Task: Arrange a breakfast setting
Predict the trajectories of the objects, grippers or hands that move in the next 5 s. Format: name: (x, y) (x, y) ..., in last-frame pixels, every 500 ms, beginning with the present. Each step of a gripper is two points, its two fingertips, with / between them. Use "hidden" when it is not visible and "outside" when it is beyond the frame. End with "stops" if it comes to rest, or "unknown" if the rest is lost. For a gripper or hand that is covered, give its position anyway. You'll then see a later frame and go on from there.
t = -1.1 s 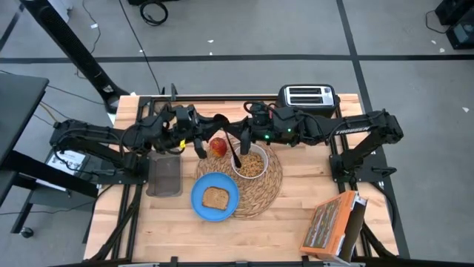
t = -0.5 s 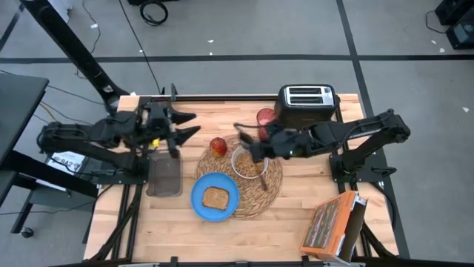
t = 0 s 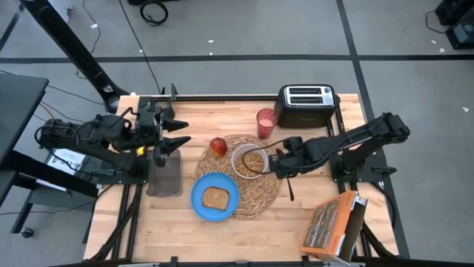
black spoon: (287, 176) (281, 176) (275, 176) (271, 177) stops
robot's left gripper: (190, 125)/(190, 137) (189, 130)/(189, 142) (189, 128)/(189, 139) (188, 125)/(189, 137) (188, 125)/(189, 136) (188, 125)/(189, 136) (188, 126)/(189, 139) (182, 123)/(184, 135) (171, 129)/(173, 140) (175, 140)/(176, 152) (184, 146)/(185, 157)
robot's right gripper: (285, 161)/(285, 161) (275, 170)/(276, 170) (273, 164)/(273, 164) (271, 168)/(271, 168) (270, 168)/(272, 169) (276, 164)/(279, 164) (269, 138)/(269, 136) (301, 127)/(300, 127) (306, 124)/(306, 123) (310, 134)/(310, 132) (294, 146)/(294, 145)

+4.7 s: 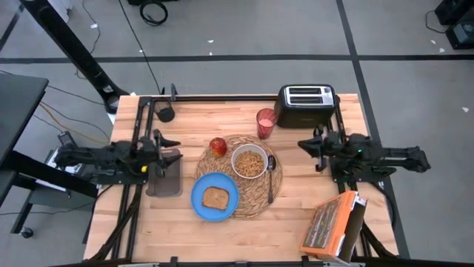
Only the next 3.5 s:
robot's left gripper: (182, 143)/(183, 155) (185, 148)/(185, 160) (186, 158)/(185, 170) stops
robot's right gripper: (298, 142)/(298, 140) (293, 148)/(293, 147) stops

